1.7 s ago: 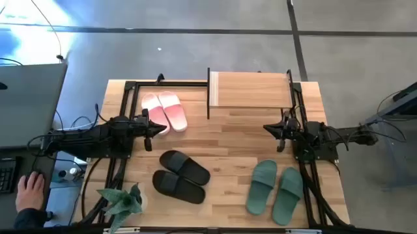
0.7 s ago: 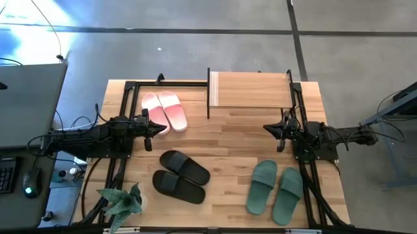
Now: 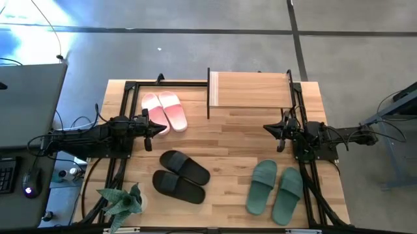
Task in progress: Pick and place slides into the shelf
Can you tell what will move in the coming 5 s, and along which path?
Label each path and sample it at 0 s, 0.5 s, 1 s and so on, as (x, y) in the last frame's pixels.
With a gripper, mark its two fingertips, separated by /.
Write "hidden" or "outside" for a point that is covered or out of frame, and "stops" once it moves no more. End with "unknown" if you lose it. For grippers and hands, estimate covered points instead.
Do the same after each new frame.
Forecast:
robot's left gripper: (167, 128)/(167, 129) (167, 128)/(167, 129) (167, 127)/(167, 127) (166, 120)/(166, 120) (150, 108)/(150, 108) (118, 96)/(118, 96) (173, 109)/(173, 109) (177, 128)/(177, 128) (174, 129)/(174, 129) (166, 134)/(166, 134) (166, 135)/(166, 135)
robot's right gripper: (263, 126)/(263, 126) (263, 126)/(263, 126) (263, 126)/(263, 126) (263, 126)/(263, 126) (263, 126)/(263, 126) (264, 125)/(264, 125) (265, 129)/(265, 129) (265, 128)/(265, 128) (276, 124)/(276, 124) (295, 115)/(295, 115) (292, 104)/(292, 104)

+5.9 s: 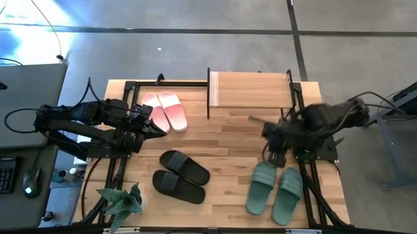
green slide sandal: (261, 187) (261, 187) (261, 187) (261, 187) (261, 187) (261, 187) (261, 187) (260, 186) (240, 180) (230, 131) (240, 80)
robot's right gripper: (270, 151)/(271, 148) (271, 169)/(274, 164) (262, 185)/(266, 180) (268, 185)/(272, 181) (263, 186)/(268, 182) (266, 186)/(270, 182) (265, 183)/(269, 178) (264, 178)/(265, 178) (249, 171)/(249, 171) (237, 120)/(237, 120) (255, 65)/(255, 65)

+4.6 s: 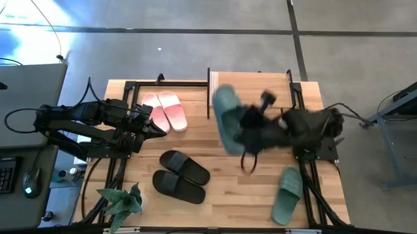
green slide sandal: (229, 120) (240, 74) (239, 73) (241, 80) (243, 87) stops
robot's right gripper: (240, 104)/(240, 104) (251, 60)/(251, 60) (242, 60)/(242, 60) (247, 73)/(247, 73) (244, 77)/(244, 77) (245, 79)/(245, 79) (244, 81)/(244, 81) (243, 82)/(244, 79) (244, 80)/(245, 77) (242, 82)/(244, 79) (240, 85)/(241, 82)

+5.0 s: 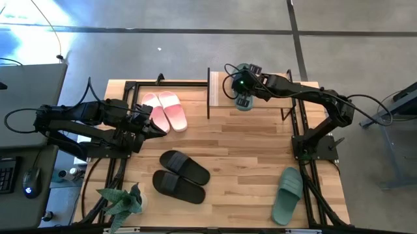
green slide sandal: (287, 196) (287, 196) (287, 196) (287, 196) (287, 196) (287, 196) (287, 196) (287, 196) (287, 196) (287, 196) (278, 196)
robot's right gripper: (240, 85)/(241, 82) (244, 88)/(245, 85) (281, 124)/(281, 122) (286, 150)/(287, 148) (299, 189)/(302, 186) (295, 193)/(298, 190) (292, 194)/(295, 191) (291, 195)/(296, 190) (290, 195)/(295, 190) (291, 192)/(292, 190) (288, 190)/(288, 190)

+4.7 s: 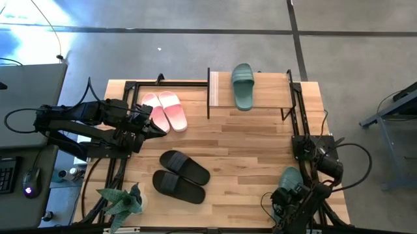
green slide sandal: (287, 196) (272, 196) (269, 150) (266, 103) (268, 83) (269, 84) (268, 84) (264, 86) (263, 87) stops
robot's right gripper: (291, 191)/(291, 191) (279, 185)/(279, 185) (263, 128)/(263, 128) (270, 82)/(270, 82) (278, 69)/(278, 69) (274, 72)/(274, 72) (272, 72)/(272, 72) (269, 75)/(269, 75) (267, 76)/(267, 76) (267, 79)/(267, 79) (265, 80)/(266, 78)

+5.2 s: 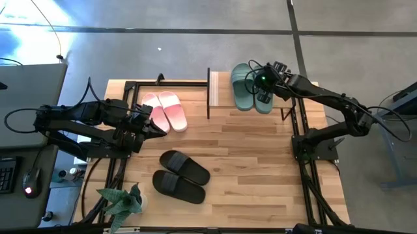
robot's left gripper: (166, 135)/(166, 135) (166, 135)/(166, 135) (166, 135)/(166, 135) (166, 135)/(166, 135) (166, 135)/(166, 135) (165, 139)/(165, 139) (172, 131)/(172, 131) (184, 133)/(184, 133) (190, 124)/(190, 124) (161, 96)/(161, 96) (158, 109)/(163, 114)
robot's right gripper: (265, 81)/(266, 78) (262, 83)/(264, 80) (262, 83)/(264, 79) (263, 86)/(267, 79) (265, 100)/(269, 94) (283, 118)/(283, 116) (292, 113)/(292, 113) (292, 114)/(292, 114) stops

